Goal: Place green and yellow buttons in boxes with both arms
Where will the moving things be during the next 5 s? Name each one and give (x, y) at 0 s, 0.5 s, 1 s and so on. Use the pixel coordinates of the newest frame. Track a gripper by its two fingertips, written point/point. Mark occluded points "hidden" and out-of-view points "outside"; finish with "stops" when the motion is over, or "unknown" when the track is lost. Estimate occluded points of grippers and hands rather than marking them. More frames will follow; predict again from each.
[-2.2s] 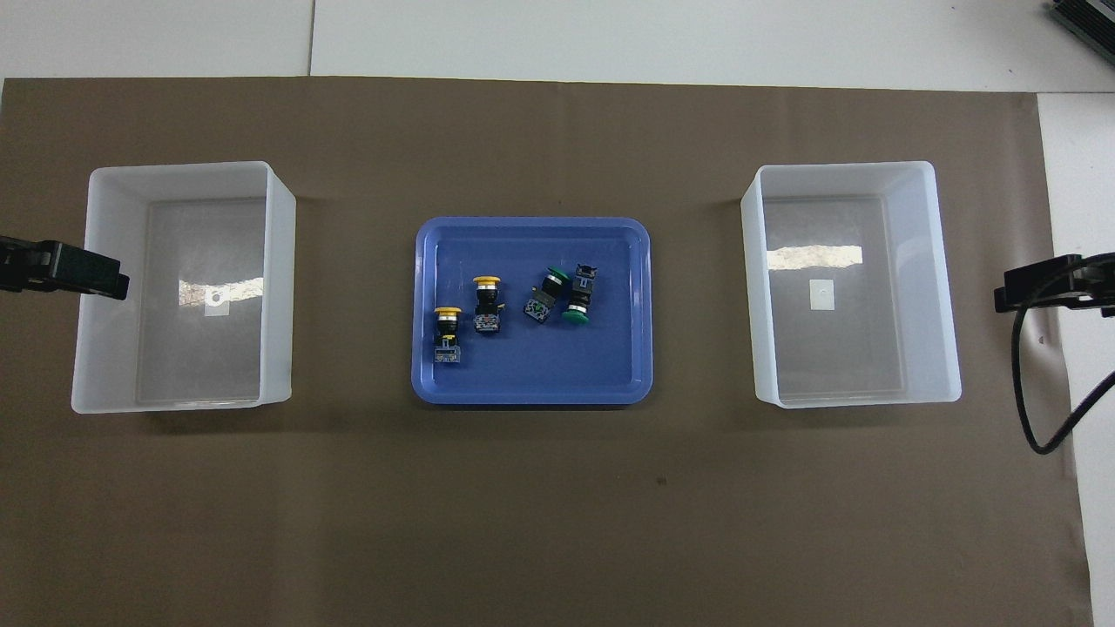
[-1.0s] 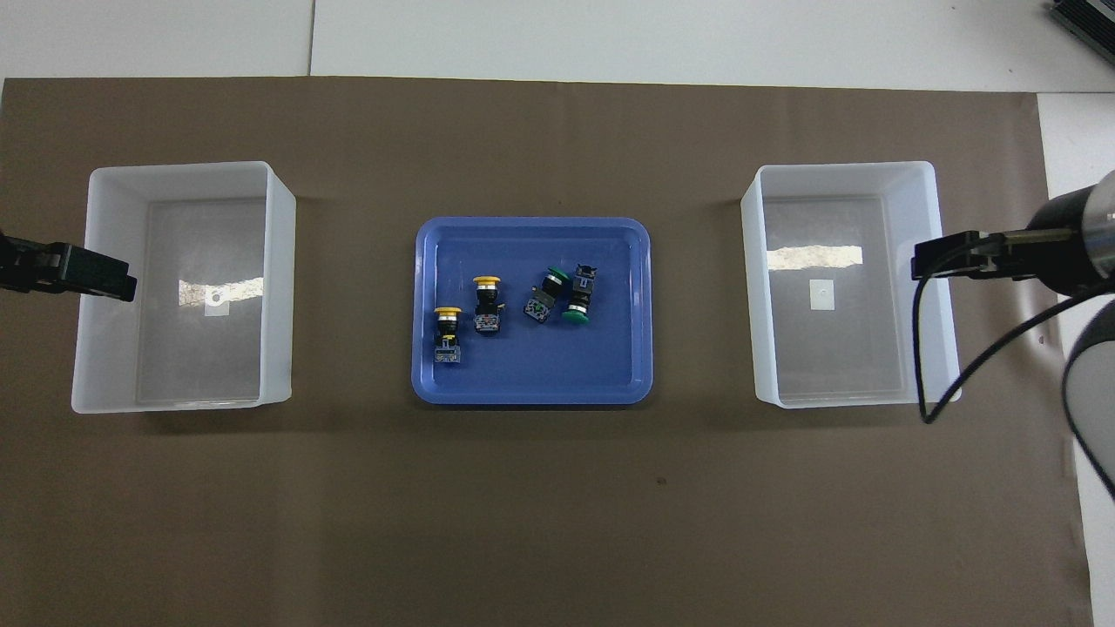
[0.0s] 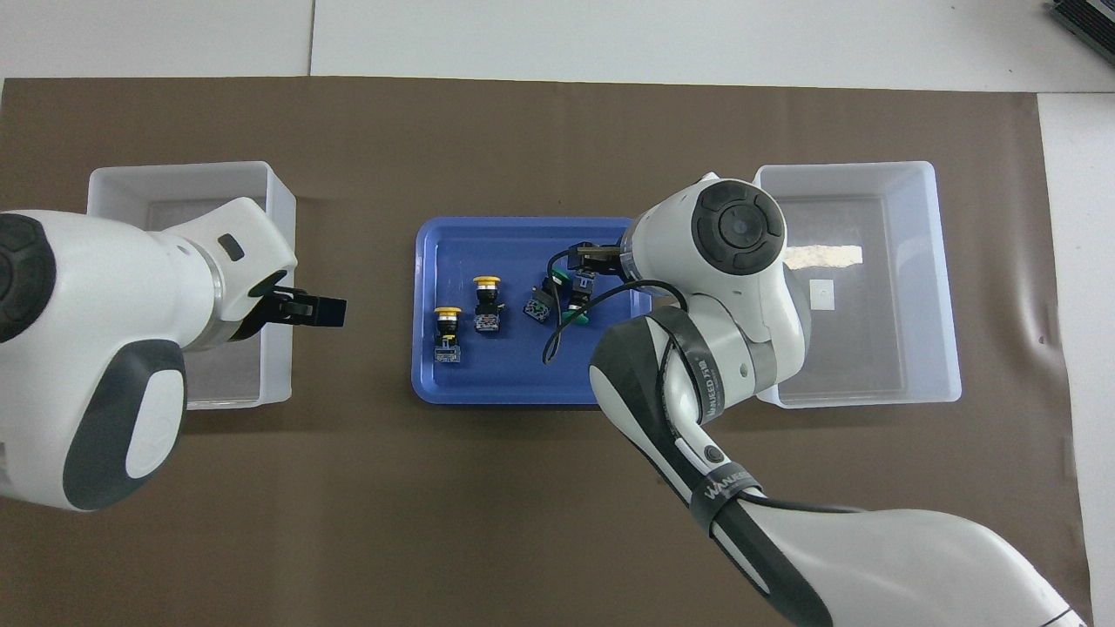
yellow button: (448, 334) (448, 334) hidden hidden hidden (311, 255) (236, 236) (219, 236) (218, 230) (232, 226) (242, 228)
green button: (578, 294) (578, 294) (578, 294) (604, 285) (718, 241) (823, 213) (842, 242) (838, 260) (838, 268) hidden (838, 268)
robot's left gripper: (328, 305)/(250, 294) (425, 312)/(358, 310) (457, 330)/(394, 328) (472, 343)/(441, 343) (455, 330)/(433, 331) (323, 261)/(299, 265) (216, 243)/(192, 245) (229, 242)/(206, 243) (235, 236)/(213, 237) (244, 231)/(215, 232) (238, 223)/(171, 224)
robot's right gripper: (654, 267)/(590, 262) (625, 293)/(568, 291) (613, 309)/(569, 307) (601, 305)/(577, 304) (691, 250)/(663, 248) (847, 233)/(821, 237) (853, 262)/(829, 266) (857, 270)/(828, 274) (868, 224)/(805, 231) (713, 252)/(650, 237) (609, 295)/(552, 269)

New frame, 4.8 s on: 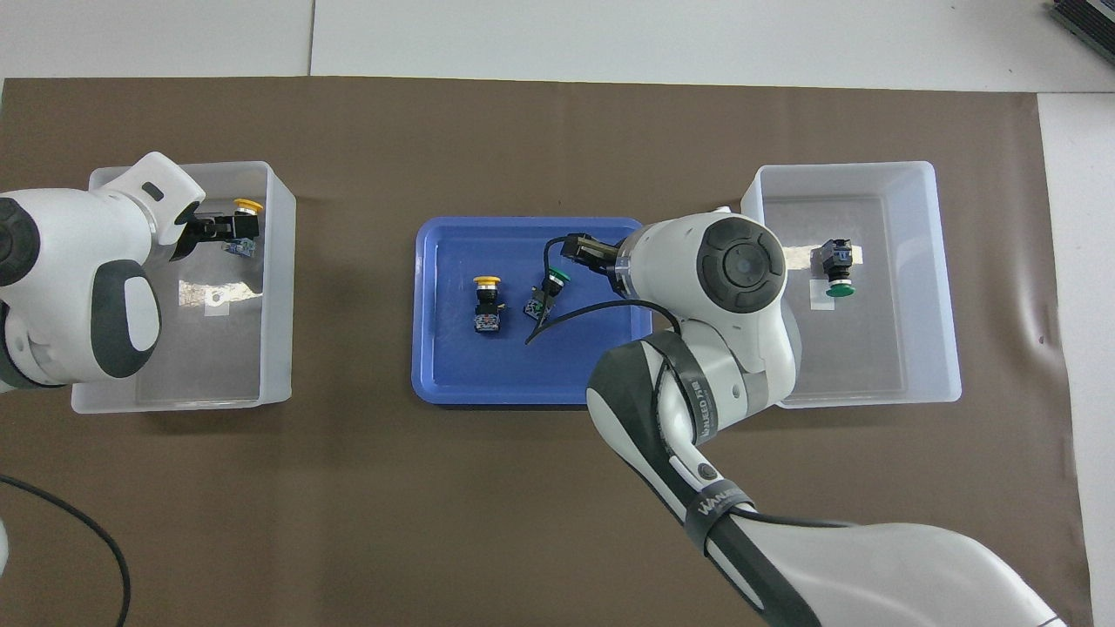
yellow button: (486, 303) (486, 303) (486, 303) (486, 303) (486, 303) (473, 290) (456, 272) (320, 224) (210, 208) (158, 210) (173, 212)
green button: (545, 294) (545, 294) (545, 294) (605, 264) (776, 234) (813, 265) (819, 303) (810, 312) stops
robot's left gripper: (245, 221)/(184, 223) (237, 222)/(165, 221) (319, 221)/(249, 221) (425, 249)/(360, 249) (504, 295)/(445, 299) (507, 307)/(471, 308) (470, 269)/(443, 273) (334, 229)/(303, 233) (222, 211)/(190, 212) (163, 215)/(132, 216) (189, 216)/(160, 217)
robot's right gripper: (639, 280)/(580, 255) (578, 314)/(523, 290) (564, 314)/(531, 300) (601, 289)/(574, 278) (793, 252)/(762, 249) (847, 293)/(820, 295) (834, 314)/(808, 315) (856, 301)/(797, 304) (916, 258)/(847, 261) (1008, 269)/(920, 267) (1083, 298)/(984, 294)

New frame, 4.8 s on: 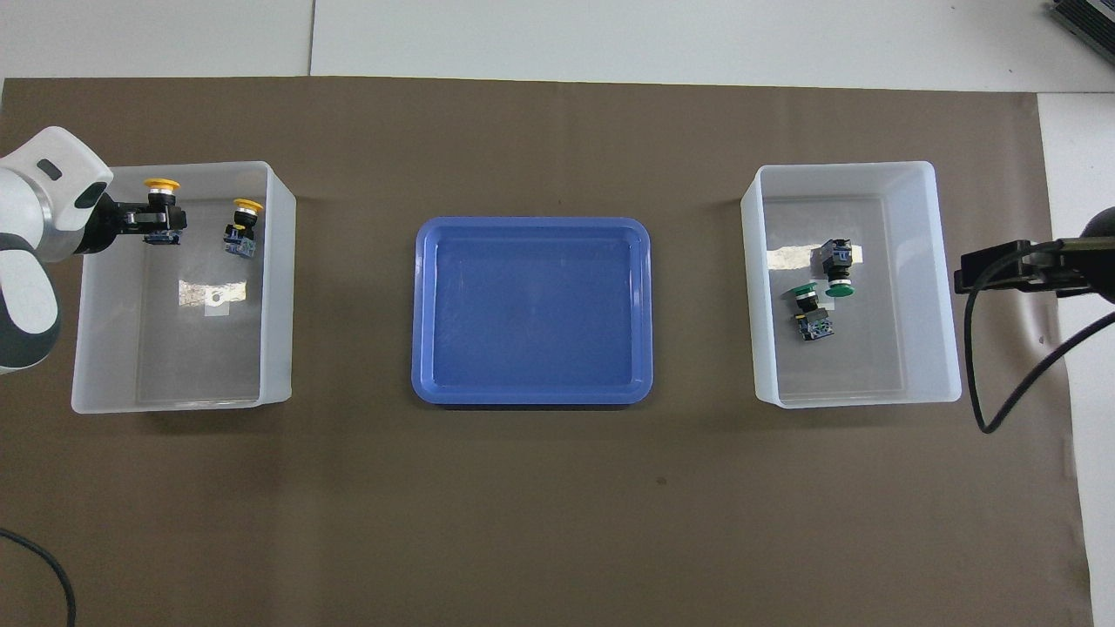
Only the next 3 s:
yellow button: (162, 211) (184, 212) (200, 221) (209, 228) stops
robot's left gripper: (177, 216)/(147, 217) (199, 217)/(171, 218) (215, 225)/(188, 226) (222, 225)/(161, 228) (209, 232)/(143, 232) (241, 256)/(166, 255) (197, 252)/(112, 251)
robot's right gripper: (1060, 285)/(964, 282) (1074, 303)/(976, 299) stops

